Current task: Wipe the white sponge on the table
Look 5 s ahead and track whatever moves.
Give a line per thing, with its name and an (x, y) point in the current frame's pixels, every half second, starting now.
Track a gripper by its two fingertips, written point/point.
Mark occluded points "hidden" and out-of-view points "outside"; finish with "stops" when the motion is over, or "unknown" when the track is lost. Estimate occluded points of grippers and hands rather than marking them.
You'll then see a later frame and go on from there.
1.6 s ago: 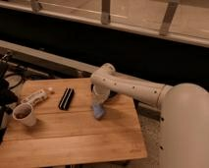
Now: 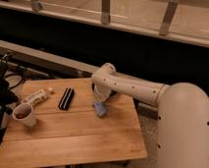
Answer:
blue-grey sponge: (100, 109) (103, 105) (104, 99) (105, 104) (105, 106) (103, 107) (101, 108) (99, 109) (98, 111) (97, 114) (99, 117)
robot's right gripper: (101, 101)/(102, 100) (103, 97)/(104, 97) (104, 92)/(105, 91) (106, 98)/(107, 97) (107, 100)/(108, 99) (102, 100)/(103, 99) (100, 100)/(101, 99) (97, 101)/(98, 100) (96, 103)/(97, 102) (94, 105)/(95, 104) (97, 108)/(98, 107)

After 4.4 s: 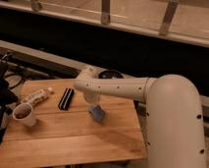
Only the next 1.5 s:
blue-grey sponge: (97, 113) (98, 116) (100, 118) (100, 118)
robot's right gripper: (95, 105)/(96, 104) (97, 108)/(98, 107) (98, 110)/(99, 109) (95, 109)/(97, 108)

